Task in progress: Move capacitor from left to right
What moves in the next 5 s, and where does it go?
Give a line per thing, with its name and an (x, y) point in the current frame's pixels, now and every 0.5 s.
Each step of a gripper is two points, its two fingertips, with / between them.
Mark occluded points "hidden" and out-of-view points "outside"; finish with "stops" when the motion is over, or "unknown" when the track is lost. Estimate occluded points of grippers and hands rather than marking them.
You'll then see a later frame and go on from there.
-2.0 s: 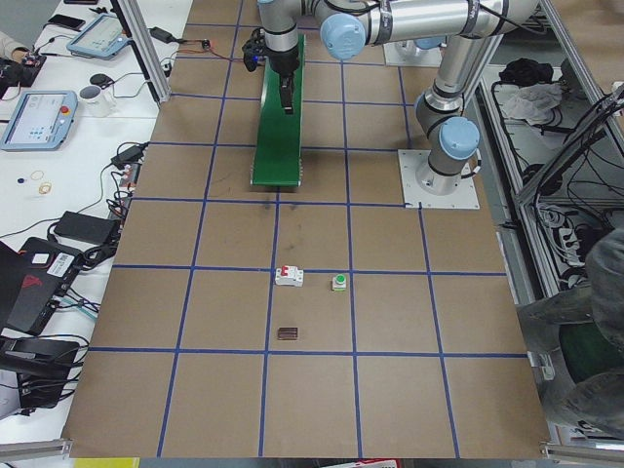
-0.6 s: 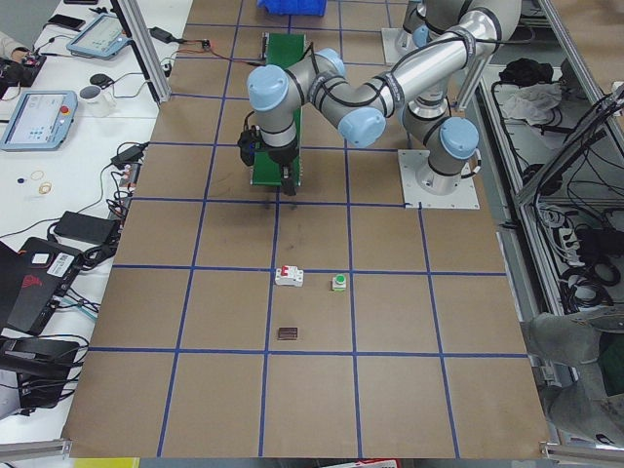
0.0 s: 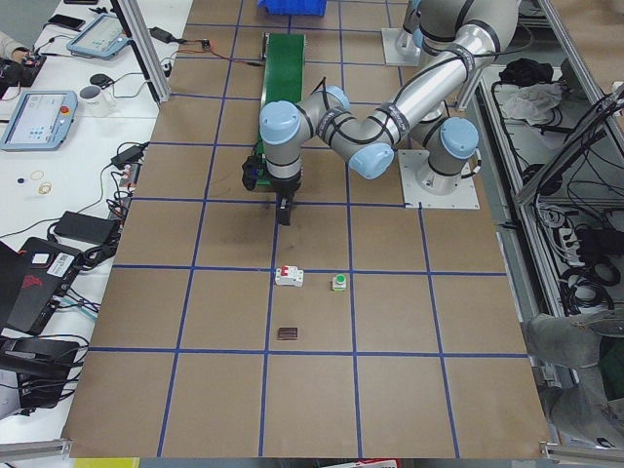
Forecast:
robot's left gripper: (287, 225)/(290, 198) (294, 252)/(300, 225) (307, 295)/(316, 267) (303, 322)/(313, 294) (291, 336)/(298, 307) (292, 340)/(293, 310) (291, 346)/(292, 316) (290, 349)/(291, 319) (291, 348)/(292, 320) (292, 347)/(292, 322) (292, 341)/(292, 330)

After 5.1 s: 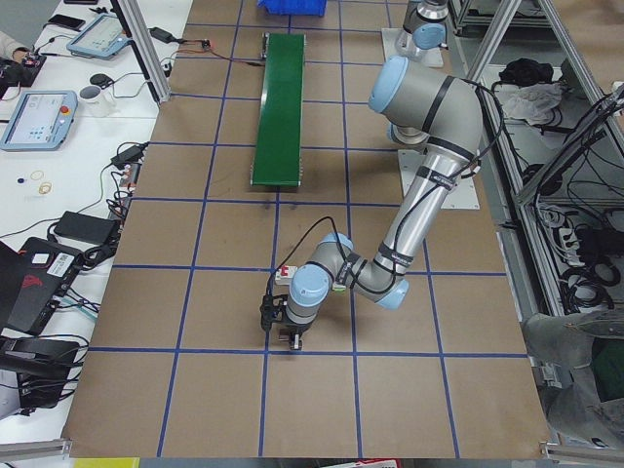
dark brown capacitor: (288, 333) (288, 311) (279, 252) (277, 219) (275, 185) (273, 155) (273, 152) (274, 149) (274, 145) (274, 137) (275, 130)
robot's left gripper: (293, 342)/(293, 331) (298, 335)/(298, 324) (285, 263)/(285, 253) (270, 187)/(270, 179) (275, 158)/(275, 151) (277, 161)/(278, 155) (276, 163)/(277, 156) (272, 158)/(274, 144) (253, 137)/(256, 115) (251, 131)/(253, 109) (273, 124)/(274, 102)

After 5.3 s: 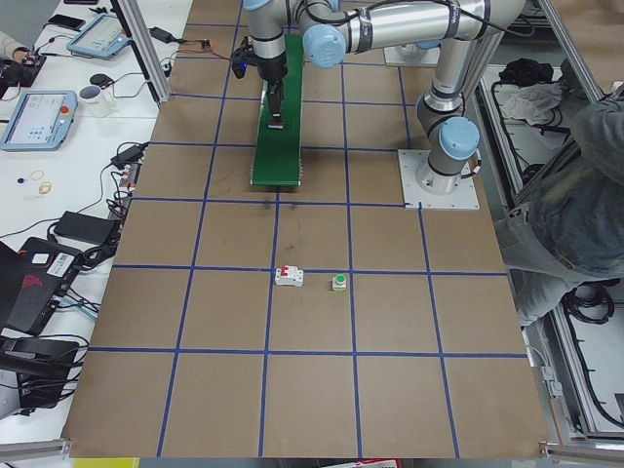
dark brown capacitor: (275, 126) (276, 119) (276, 112) (277, 106) (277, 99) (278, 93) hidden hidden hidden hidden hidden
robot's right gripper: (292, 4)/outside (291, 10)/outside (292, 12)/outside (291, 19)/(291, 6) (286, 31)/(286, 20) (281, 38)/(281, 28) (284, 45)/(284, 36) (284, 47)/(285, 38) (285, 48)/(286, 39) (285, 50)/(287, 41) (285, 55)/(287, 46)

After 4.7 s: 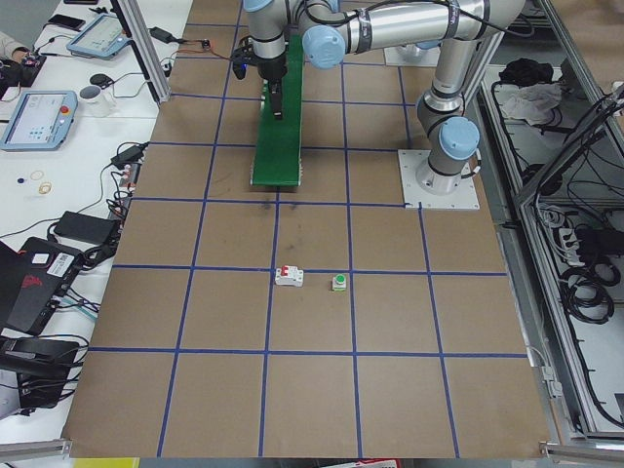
robot's right gripper: (285, 51)/(287, 42) (285, 57)/(287, 48) (284, 60)/(285, 54) (283, 58)/(283, 54) (277, 28)/(278, 23) outside outside outside outside outside outside

